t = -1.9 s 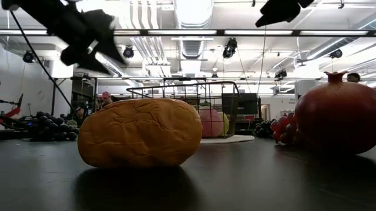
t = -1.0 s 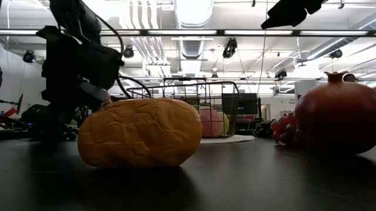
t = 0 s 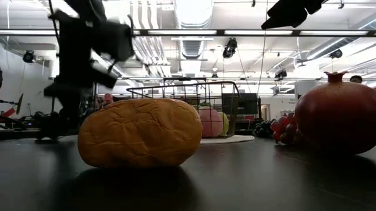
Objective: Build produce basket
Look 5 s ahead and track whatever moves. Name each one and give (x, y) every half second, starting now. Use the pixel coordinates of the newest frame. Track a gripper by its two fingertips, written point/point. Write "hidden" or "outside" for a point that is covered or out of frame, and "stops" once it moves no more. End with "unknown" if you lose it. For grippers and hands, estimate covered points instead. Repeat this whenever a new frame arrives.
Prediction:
dark purple grape bunch: (60, 124) (126, 61) (173, 27) (168, 73) (162, 98) (167, 98) hidden hidden hidden hidden hidden
left gripper: (66, 123)/(73, 122) (128, 53)/(134, 52) (173, 15)/(178, 13) (173, 59)/(176, 58) (167, 88)/(170, 87) (169, 88)/(172, 86) (175, 80)/(178, 78) (202, 30)/(205, 28) (201, 9)/(205, 6) outside outside
right gripper: (261, 28)/(267, 13) (262, 30)/(268, 17) (262, 32)/(268, 19) (262, 33)/(268, 19) (263, 38)/(269, 25) (263, 40)/(269, 27) (263, 40)/(268, 26) (261, 43)/(263, 25) (278, 52)/(277, 36) (306, 76)/(308, 65) (316, 83)/(324, 75)

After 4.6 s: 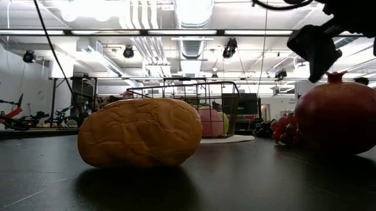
red pomegranate: (340, 116) (345, 116) (350, 116) (341, 98) (310, 55) (239, 34) (201, 56) (196, 73) (198, 86) (199, 99) (200, 102)
right gripper: (312, 81)/(315, 71) (317, 84)/(326, 77) (321, 86)/(337, 82) (314, 74)/(333, 68) (287, 38)/(306, 26) (227, 20)/(243, 12) (198, 42)/(208, 40) (194, 58)/(203, 58) (194, 70)/(204, 71) (194, 81)/(204, 84) (198, 68)/(210, 72)

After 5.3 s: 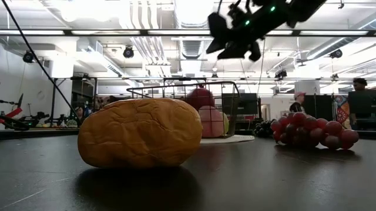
dark grape bunch with leaf: (267, 129) (267, 129) (267, 129) (267, 129) (267, 129) (267, 129) (267, 129) (264, 111) (254, 90) (233, 64) (216, 47)
right gripper: (207, 53)/(217, 58) (243, 61)/(254, 64) (253, 82)/(266, 83) (264, 103)/(278, 101) (273, 121)/(287, 117) (272, 126)/(283, 124) (272, 131)/(280, 131) (268, 112)/(274, 113) (258, 88)/(263, 90) (238, 59)/(243, 62) (222, 41)/(227, 44)

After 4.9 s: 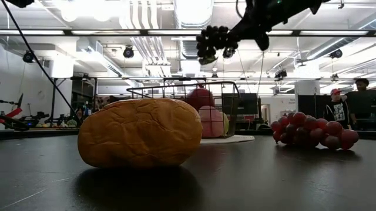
dark grape bunch with leaf: (216, 43) (216, 64) (219, 84) (224, 97) stops
red grape bunch: (314, 131) (314, 131) (314, 131) (314, 131) (314, 131) (314, 131) (314, 131) (314, 131) (314, 131) (313, 130) (302, 107)
right gripper: (222, 36)/(227, 40) (221, 58)/(226, 61) (220, 74)/(228, 77) (219, 77)/(230, 80) (210, 55)/(219, 63) (204, 31)/(210, 37) (239, 24)/(243, 21) (289, 61)/(293, 58) (314, 101)/(317, 102) (304, 135)/(306, 144) (296, 115)/(299, 123)

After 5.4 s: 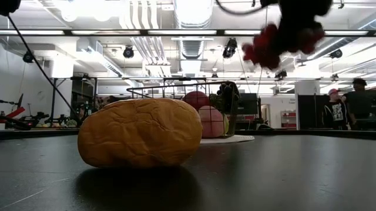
red grape bunch: (281, 45) (251, 52) (221, 60) (191, 67) (190, 68) (190, 70) (184, 86) (181, 105) stops
right gripper: (273, 47)/(277, 52) (244, 54)/(246, 59) (215, 62)/(215, 67) (186, 69)/(183, 75) (184, 70)/(182, 77) (183, 72)/(180, 79) (186, 74)/(183, 80) (195, 65)/(197, 69) (205, 41)/(208, 46) (208, 35)/(208, 40) (219, 23)/(219, 27)

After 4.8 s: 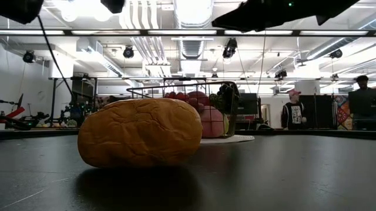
wrinkled tan potato: (140, 133) (140, 133) (140, 133) (140, 133) (140, 133) (139, 117) (159, 47) (168, 8) (161, 9) (156, 10) (154, 7)
left gripper: outside (168, 26)/(173, 34) (162, 59)/(162, 70) (154, 86)/(156, 87) (141, 109)/(148, 103) (133, 111)/(141, 104) (153, 46)/(155, 41) (164, 8)/(163, 3) (159, 12)/(159, 4) (155, 13)/(156, 4) (155, 9)/(154, 2)
right gripper: (213, 21)/(211, 25) (225, 29)/(225, 33) (229, 37)/(230, 41) (230, 38)/(231, 42) (230, 38)/(231, 43) (230, 38)/(231, 43) (230, 38)/(231, 43) (222, 35)/(224, 41) (210, 31)/(212, 38) (194, 22)/(196, 30) (172, 8)/(174, 15)

